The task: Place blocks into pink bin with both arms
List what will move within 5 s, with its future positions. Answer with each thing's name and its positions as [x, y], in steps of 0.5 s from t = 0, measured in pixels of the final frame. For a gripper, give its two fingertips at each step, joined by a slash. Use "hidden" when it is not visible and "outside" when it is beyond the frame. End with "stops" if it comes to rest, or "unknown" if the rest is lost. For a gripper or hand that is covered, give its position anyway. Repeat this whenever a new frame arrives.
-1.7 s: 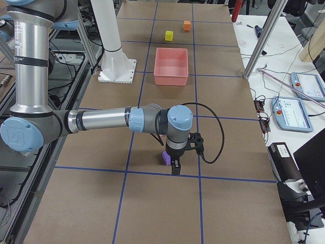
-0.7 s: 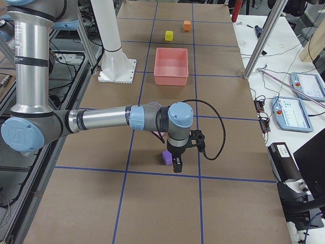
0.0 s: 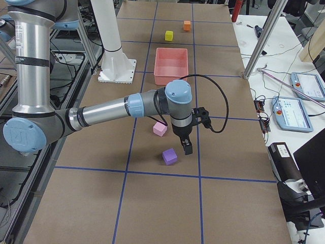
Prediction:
orange block: [187, 25] [187, 25] [187, 25] [187, 25] [187, 26] [187, 26] [187, 26] [184, 31] [180, 38] [177, 45] [174, 60]
robot's left gripper: outside outside [190, 4]/[188, 8] [189, 16]/[189, 20] [188, 21]/[188, 25] [188, 24]/[187, 28] [189, 26]/[188, 30] [190, 25]/[189, 28] [190, 23]/[190, 27] [180, 43]/[180, 46] [174, 56]/[174, 60]
robot's right gripper: [181, 137]/[187, 153] [183, 135]/[190, 151] [183, 134]/[190, 151] [183, 134]/[189, 151] [183, 134]/[189, 151] [183, 134]/[189, 151] [183, 135]/[189, 151] [183, 135]/[189, 151] [183, 135]/[189, 151] [183, 130]/[188, 146] [184, 120]/[187, 136]

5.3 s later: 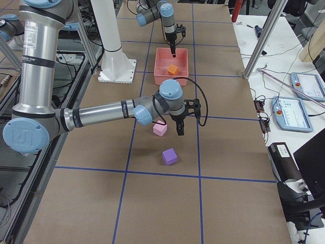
pink block: [160, 129] [160, 129] [160, 129] [160, 129] [160, 129] [160, 128] [163, 122] [173, 99] [180, 67] [173, 69] [167, 71]
robot's left gripper: [174, 51]/[174, 58] [185, 31]/[182, 38] [189, 25]/[186, 32] [189, 25]/[186, 32] [189, 25]/[186, 32] [189, 25]/[186, 32] [189, 24]/[186, 31] [191, 17]/[187, 23] [185, 16]/[181, 21] [181, 19]/[179, 24] [178, 24]/[176, 28]
robot's right gripper: [182, 117]/[183, 133] [174, 119]/[172, 133] [169, 117]/[164, 130] [166, 118]/[160, 130] [165, 124]/[159, 135] [164, 125]/[159, 136] [166, 120]/[162, 128] [178, 96]/[176, 104] [182, 66]/[181, 73] [173, 57]/[172, 63] [169, 55]/[168, 63]

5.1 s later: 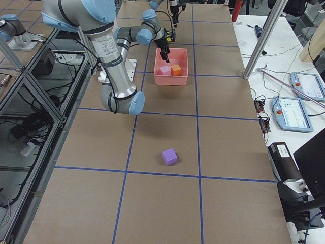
yellow block: [169, 36] hidden hidden hidden hidden hidden [173, 36] [174, 42] [169, 51] [164, 59] [161, 66]
robot's left gripper: [177, 25]/[175, 29] [173, 27]/[172, 31] [170, 31]/[169, 35] [168, 33]/[166, 38] [168, 35]/[167, 40] [169, 35]/[167, 38] [173, 35]/[172, 39] [173, 36]/[172, 41] [175, 27]/[172, 33] stops
robot's right gripper: [169, 54]/[168, 63] [180, 55]/[181, 64] [188, 62]/[191, 71] [190, 71]/[195, 81] [190, 81]/[196, 91] [191, 101]/[199, 113] [185, 128]/[193, 141] [181, 137]/[187, 151] [175, 144]/[180, 159] [173, 144]/[179, 158] [170, 145]/[176, 158]

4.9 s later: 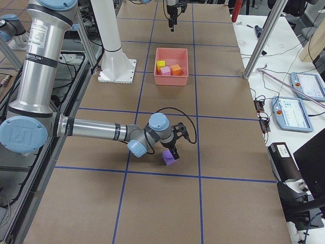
purple block: [170, 157] [170, 157] [171, 154] [174, 149] [182, 123] [190, 94] [184, 73] [179, 52] [179, 59] [178, 64] hidden
robot's left gripper: [175, 26]/[172, 33] [175, 26]/[172, 33] [175, 27]/[172, 33] [177, 25]/[174, 31] [186, 13]/[181, 19] [191, 2]/[186, 7] outside outside outside outside outside
robot's right gripper: [171, 144]/[177, 157] [168, 148]/[174, 161] [167, 152]/[173, 164] [171, 147]/[175, 156] [184, 123]/[187, 132] [190, 88]/[191, 96] [187, 60]/[187, 67] [180, 49]/[179, 55] [178, 45]/[176, 51] [179, 41]/[176, 49] [192, 44]/[191, 52]

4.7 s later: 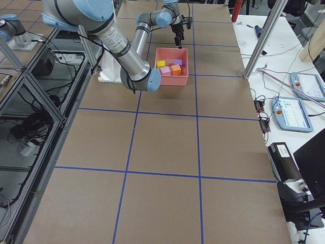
robot's right gripper: [183, 41]/[181, 49] [199, 50]/[199, 59] [211, 73]/[216, 84] [212, 101]/[220, 113] [198, 134]/[204, 150] [178, 159]/[180, 177] [171, 165]/[172, 184] [169, 166]/[170, 185] [166, 167]/[166, 187] stops

